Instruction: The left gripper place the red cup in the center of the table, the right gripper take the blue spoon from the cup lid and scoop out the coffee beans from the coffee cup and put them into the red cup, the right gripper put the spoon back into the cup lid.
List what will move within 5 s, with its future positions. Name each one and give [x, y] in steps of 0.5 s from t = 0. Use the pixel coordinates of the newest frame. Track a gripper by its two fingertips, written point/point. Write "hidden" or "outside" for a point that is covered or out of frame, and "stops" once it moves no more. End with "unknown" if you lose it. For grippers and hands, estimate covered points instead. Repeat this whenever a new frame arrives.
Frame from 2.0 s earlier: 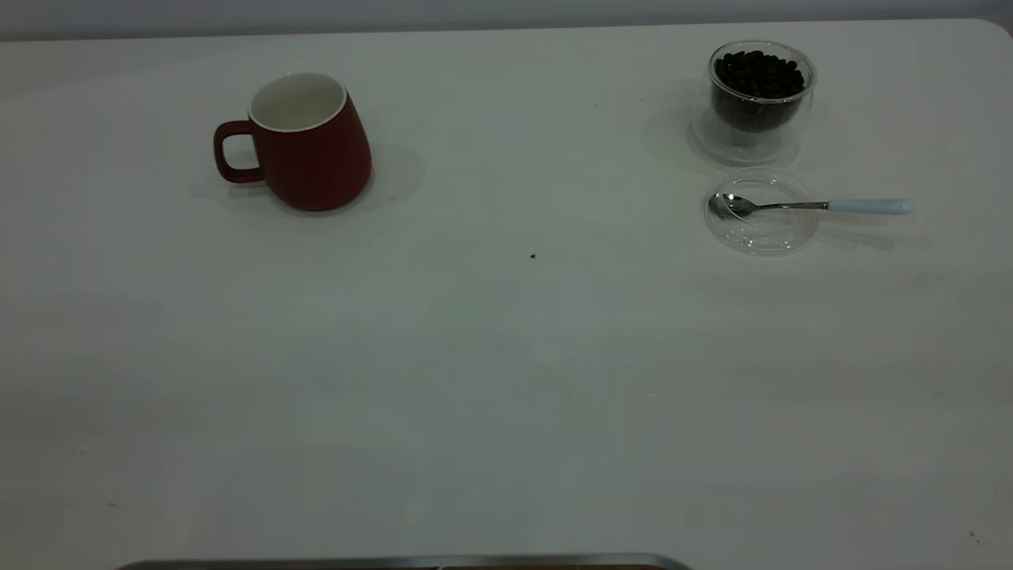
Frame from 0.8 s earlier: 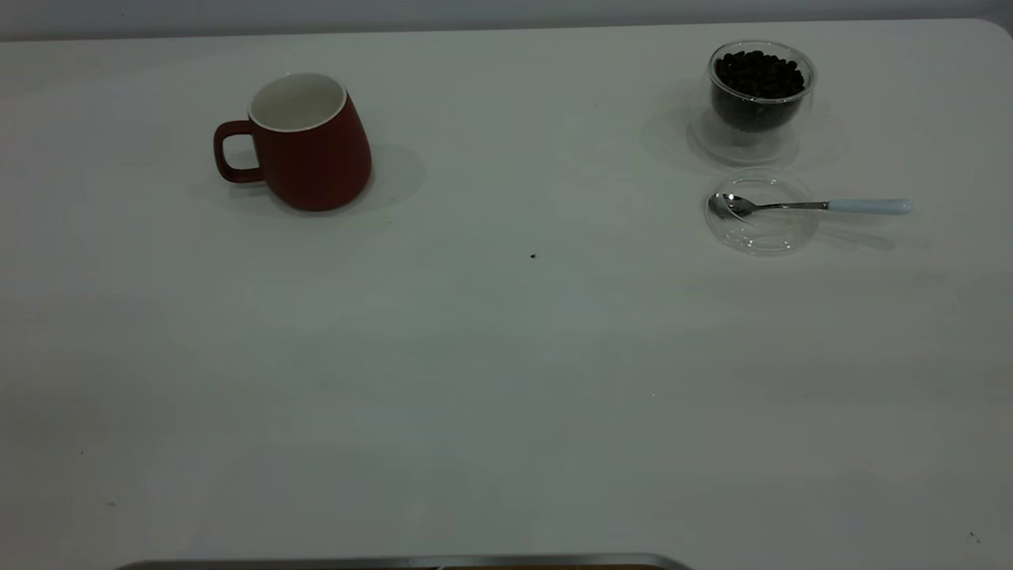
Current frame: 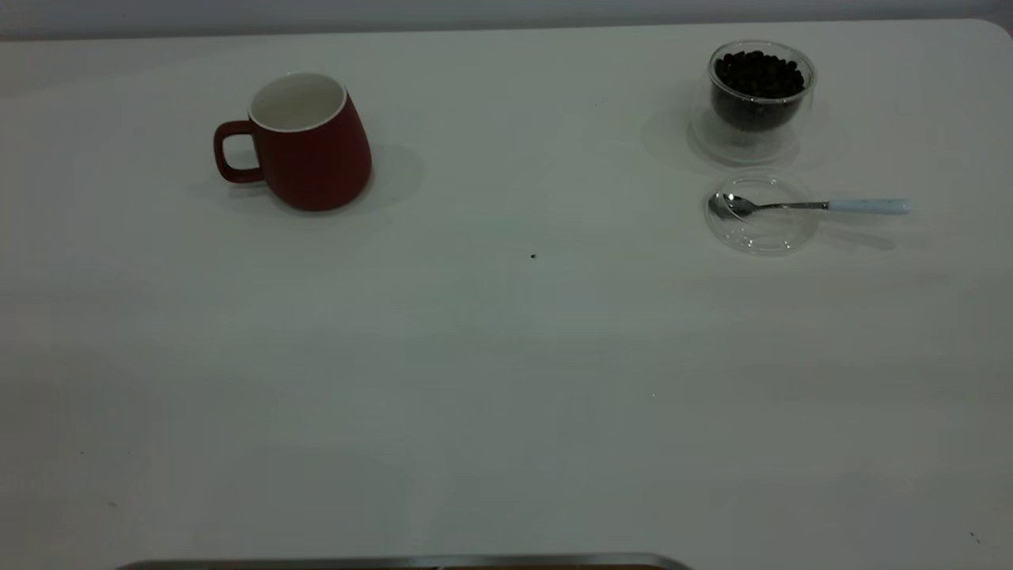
red mug: [299, 141] [299, 141] [299, 141] [299, 141] [299, 141] [305, 138] [312, 135] [332, 129] [372, 124] [423, 127] [467, 138]
robot's left gripper: outside outside outside outside/[58, 110] [143, 55]/[177, 101] [161, 80]/[191, 124] [225, 114]/[240, 162] [271, 120]/[286, 169] [317, 112]/[325, 165] [381, 117]/[385, 172] [421, 126]/[421, 183]

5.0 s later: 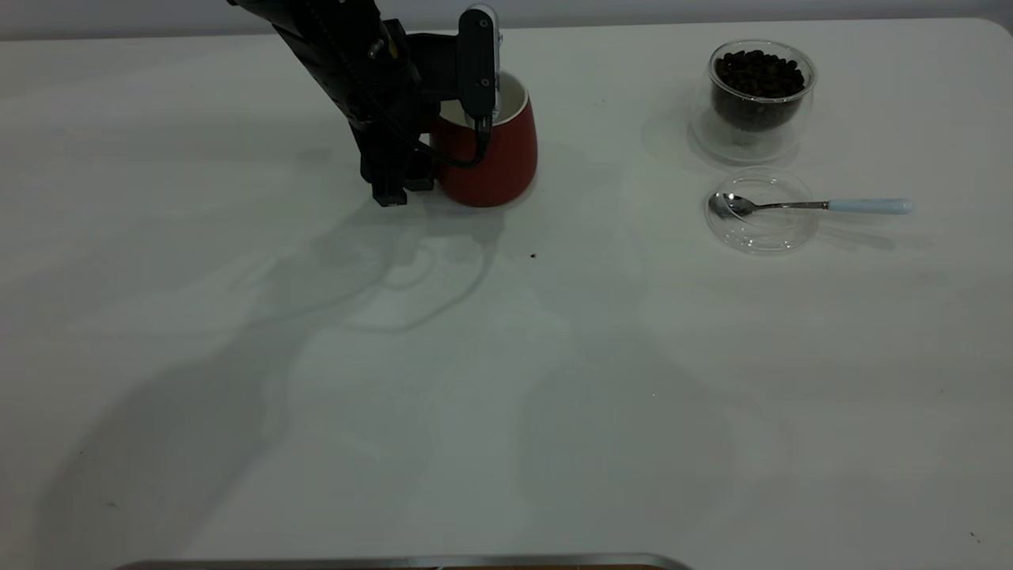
robot's left gripper: [421, 126]/[421, 183] [417, 149]/[415, 205] [405, 136]/[404, 192] [341, 16]/[341, 77] outside outside outside outside outside outside outside

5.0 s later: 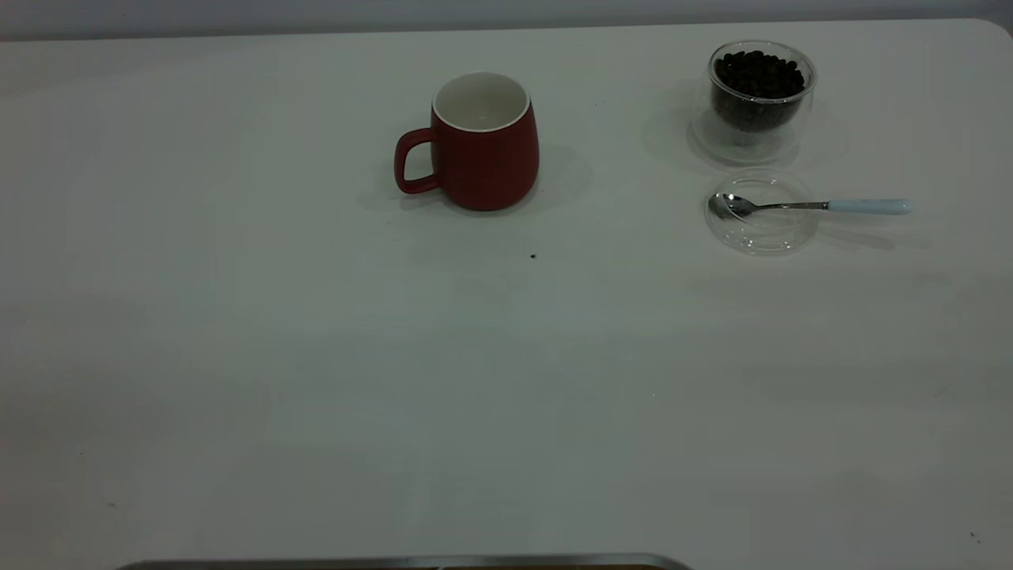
robot's right gripper: outside outside outside outside [946, 167]/[1000, 184] [964, 148]/[1009, 168] [955, 131]/[1007, 161] [914, 157]/[955, 198] [900, 181]/[933, 225] [881, 182]/[908, 228] [842, 190]/[867, 236]

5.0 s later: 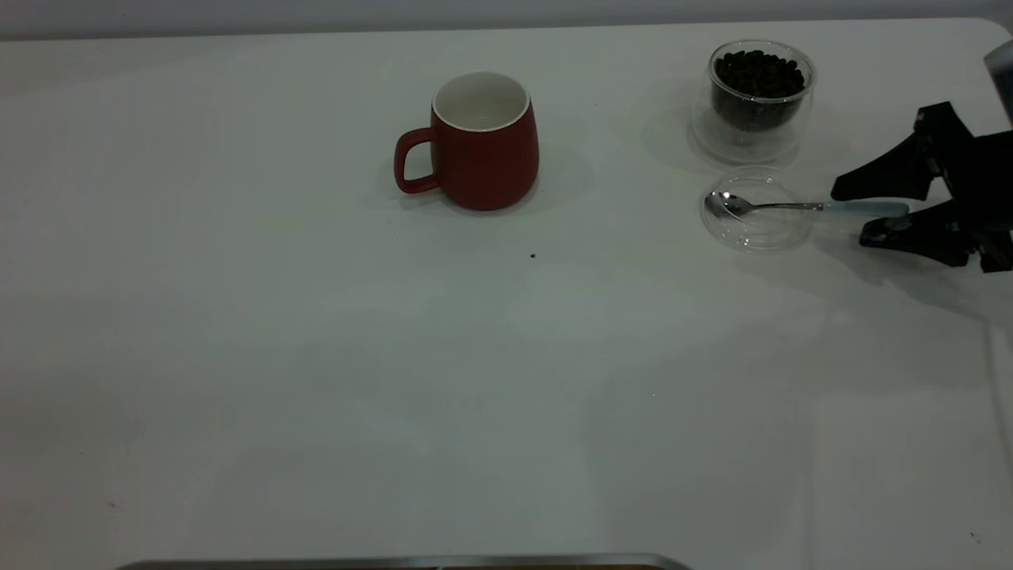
blue-handled spoon: [807, 206] [801, 204] [796, 199] [804, 195] [855, 95] [875, 16] [868, 13] [839, 34] [822, 60] [821, 64] [835, 62]
clear cup lid: [757, 214] [752, 212] [747, 211] [742, 204] stops
robot's right gripper: [842, 190]/[867, 236] [832, 184]/[857, 228] [838, 195]/[851, 218] [837, 194]/[842, 203] [903, 94]/[910, 102] outside outside [885, 17]/[891, 23] [862, 51]/[869, 57] [858, 49]/[864, 56] [884, 48]/[889, 55]

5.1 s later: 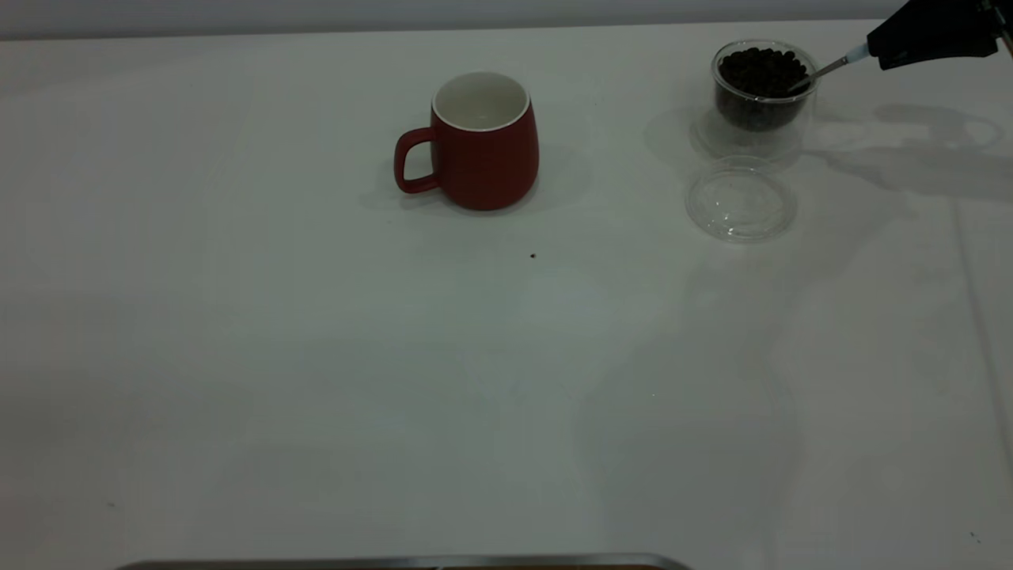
blue-handled spoon: [839, 62] [832, 56] [837, 57] [829, 58] [825, 63] [833, 52] [844, 37] [843, 29] [835, 17] [816, 4] [732, 0]
spoonful of coffee beans: [763, 82] [760, 82] [763, 82] [755, 82] [750, 83] [753, 73] [760, 58] [759, 49] [751, 34] [738, 16] [661, 9]
robot's right gripper: [882, 47]/[887, 55] [876, 41]/[881, 49] [884, 42]/[888, 50] [874, 45]/[878, 53] [864, 54]/[867, 63] [883, 46]/[886, 55] [899, 30]/[901, 40] [899, 23]/[901, 33] [898, 1]/[899, 11] outside/[881, 4] outside

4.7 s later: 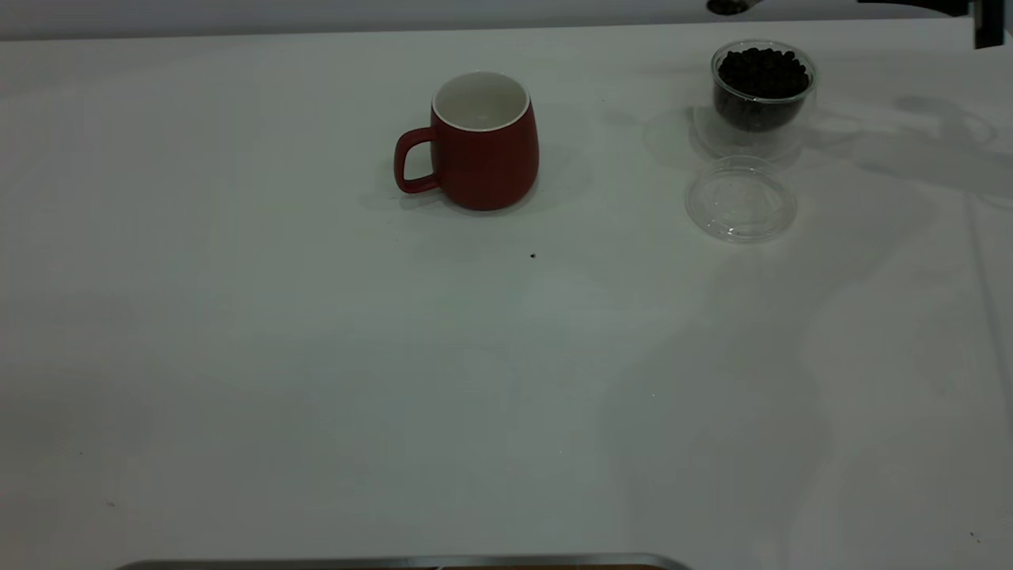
blue-handled spoon: [791, 0] [685, 0] [587, 15] [549, 56] [553, 62] [560, 50] [575, 8] [746, 2] [843, 55] [853, 133] [821, 161]
spoonful of coffee beans: [725, 5] [610, 13] [506, 40] [471, 86] [477, 95] hidden hidden hidden hidden hidden hidden
robot's right gripper: outside outside outside/[648, 8] [594, 43]/[598, 52] [602, 49]/[607, 55] [614, 31]/[618, 33] outside outside [969, 60]/[978, 69] [895, 148]/[900, 158] [867, 161]/[871, 171]

